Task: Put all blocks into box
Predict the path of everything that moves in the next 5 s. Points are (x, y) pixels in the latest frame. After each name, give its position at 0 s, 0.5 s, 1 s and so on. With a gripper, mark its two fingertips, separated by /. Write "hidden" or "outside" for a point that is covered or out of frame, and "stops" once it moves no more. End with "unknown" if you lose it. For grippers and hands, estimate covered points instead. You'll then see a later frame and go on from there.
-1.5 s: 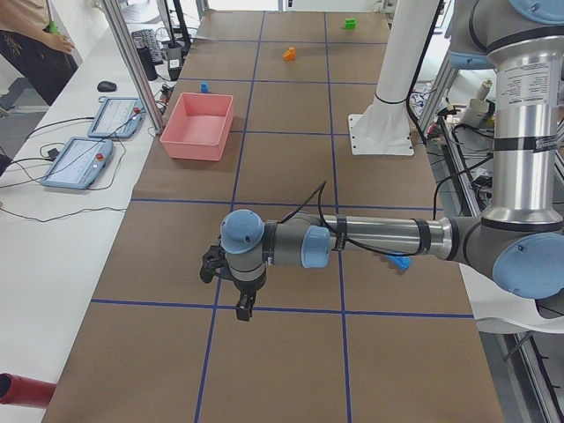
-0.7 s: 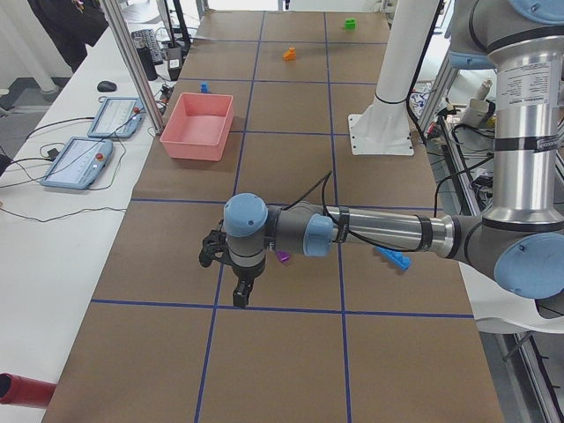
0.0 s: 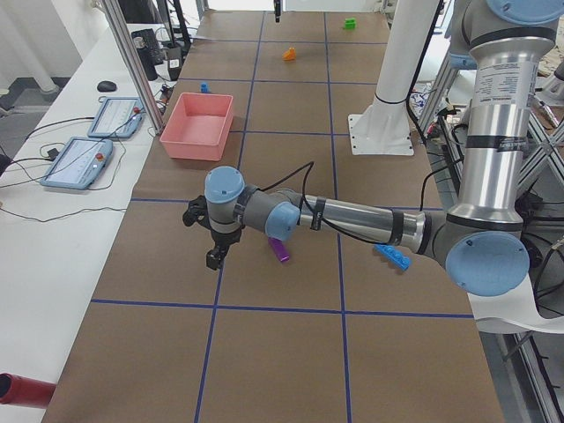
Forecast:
purple block: (279, 248) (279, 248) (279, 248) (279, 248) (279, 247) (280, 244) (281, 242) (272, 206) (261, 169) (227, 127) (214, 119)
robot's left gripper: (218, 268)/(235, 243) (233, 243)/(251, 224) (248, 241)/(267, 226) (262, 247)/(282, 233) (267, 249)/(285, 236) (271, 248)/(282, 240) (274, 241)/(281, 236) (269, 201)/(274, 194) (242, 148)/(245, 141) (218, 122)/(220, 115) (202, 113)/(202, 107)
robot's right gripper: (279, 23)/(278, 15) (278, 25)/(276, 17) (278, 25)/(276, 17) (278, 25)/(276, 17) (278, 25)/(277, 17) (278, 25)/(277, 17) (278, 25)/(277, 17) (274, 27)/(272, 19) (262, 30)/(259, 23) (248, 35)/(245, 27) (238, 40)/(235, 32)

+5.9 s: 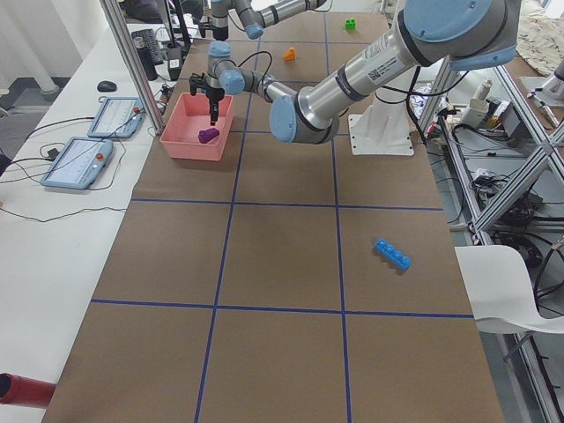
small blue block: hidden hidden hidden hidden hidden hidden hidden hidden hidden (207, 90) (217, 105)
robot's left gripper: (212, 125)/(212, 116) (210, 116)/(211, 102) (206, 125)/(210, 108) (204, 146)/(211, 128) (205, 148)/(213, 130) (205, 148)/(213, 130) (206, 149)/(214, 130) (208, 168)/(219, 148) (223, 210)/(237, 189) (252, 232)/(267, 210) (276, 238)/(290, 214)
robot's right gripper: (226, 65)/(222, 56) (220, 73)/(216, 64) (213, 85)/(213, 76) (212, 93)/(213, 83) (209, 93)/(210, 84) (207, 92)/(208, 85) (205, 90)/(205, 85) (201, 80)/(202, 75) (202, 74)/(203, 70) (209, 96)/(211, 92) (213, 117)/(216, 111)

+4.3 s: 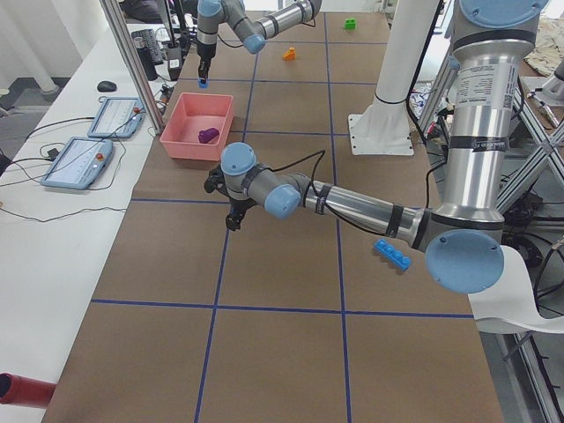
small blue block: (203, 83) (212, 98) (222, 113) stops
robot's left gripper: (237, 226)/(252, 205) (265, 235)/(279, 212) (290, 240)/(303, 216) (321, 250)/(333, 226) (339, 254)/(353, 230) (339, 253)/(353, 231) (359, 252)/(371, 234) (381, 256)/(391, 240) (387, 253)/(397, 239) (389, 251)/(397, 240) (391, 248)/(395, 243)
robot's right gripper: (205, 84)/(207, 79) (211, 110)/(214, 106) (211, 116)/(216, 107) (214, 94)/(220, 82) (245, 70)/(248, 58) (275, 46)/(275, 36) (295, 35)/(294, 25) (303, 32)/(302, 22) stops

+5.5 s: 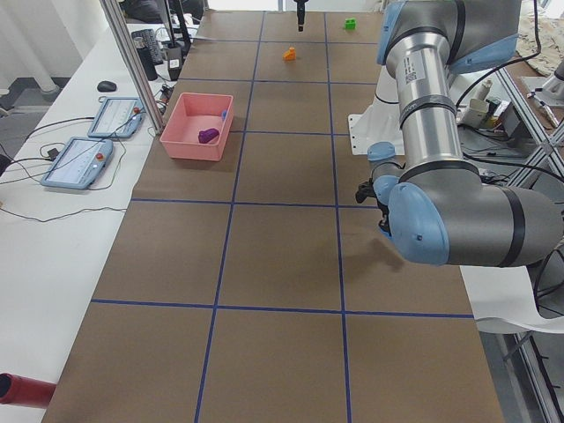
long blue block: (395, 238) (363, 196) (321, 151) (273, 105) (245, 106) (216, 109) (188, 111) hidden hidden hidden hidden
robot's left gripper: (391, 230)/(395, 224) (363, 193)/(365, 187) (319, 146)/(320, 139) (273, 107)/(275, 100) (226, 82)/(227, 76) (194, 91)/(194, 85) (187, 112)/(187, 107) (189, 122)/(189, 114) (200, 121)/(203, 105) (207, 125)/(210, 109) (208, 125)/(211, 109)
robot's right gripper: (302, 32)/(301, 22) (296, 34)/(296, 24) (285, 30)/(283, 20) (269, 29)/(267, 19) (259, 32)/(257, 23) (262, 31)/(259, 23) (270, 32)/(267, 24) (272, 33)/(270, 26) (278, 41)/(276, 33) (288, 51)/(285, 43) (291, 57)/(288, 49)

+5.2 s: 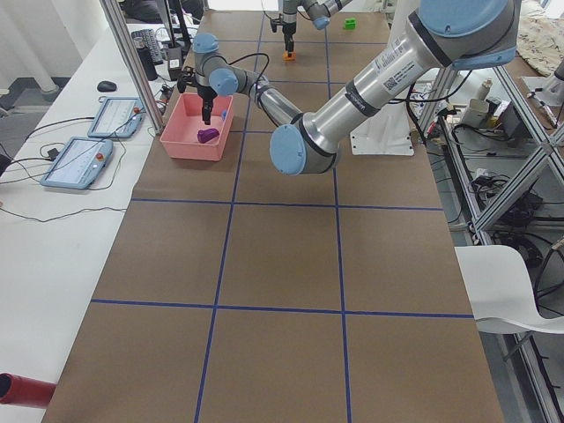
orange block: (289, 55) (277, 53) (265, 52) (253, 50) (235, 63) (216, 76) (203, 92) (209, 119) stops
robot's left gripper: (208, 125)/(211, 109) (208, 124)/(211, 108) (212, 127)/(216, 110) (223, 132)/(230, 116) (230, 142)/(239, 126) (231, 143)/(240, 126) (231, 143)/(240, 127) (232, 143)/(240, 127) (232, 143)/(240, 127) (237, 148)/(246, 131) (236, 173)/(244, 154)
robot's right gripper: (291, 58)/(288, 51) (290, 57)/(289, 54) (278, 56)/(277, 53) (256, 52)/(255, 49) (226, 58)/(227, 54) (208, 76)/(210, 72) (203, 97)/(205, 93) (204, 105)/(207, 99) (204, 105)/(209, 94) (213, 80)/(218, 69) (244, 51)/(246, 42)

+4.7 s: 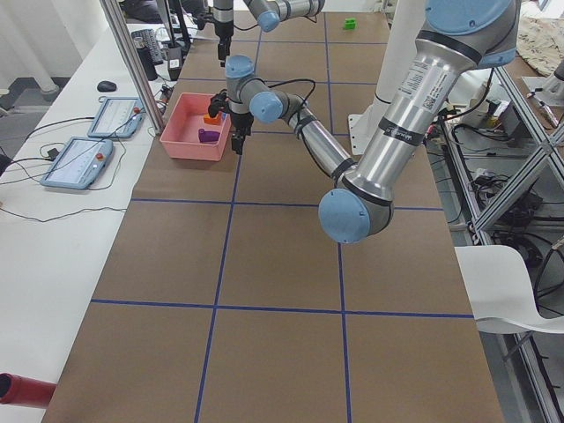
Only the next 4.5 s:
robot's left gripper: (239, 153)/(248, 135) (232, 187)/(242, 168) (235, 250)/(245, 226) (242, 277)/(250, 251) (243, 283)/(251, 256) (248, 299)/(260, 272) (248, 302)/(261, 275) (255, 302)/(268, 275) stops
robot's right gripper: (223, 70)/(227, 59) (253, 45)/(253, 35) (276, 27)/(274, 18) (298, 13)/(294, 6) (322, 15)/(318, 8) (343, 22)/(338, 16) (358, 24)/(354, 18) (351, 25)/(347, 19) stops

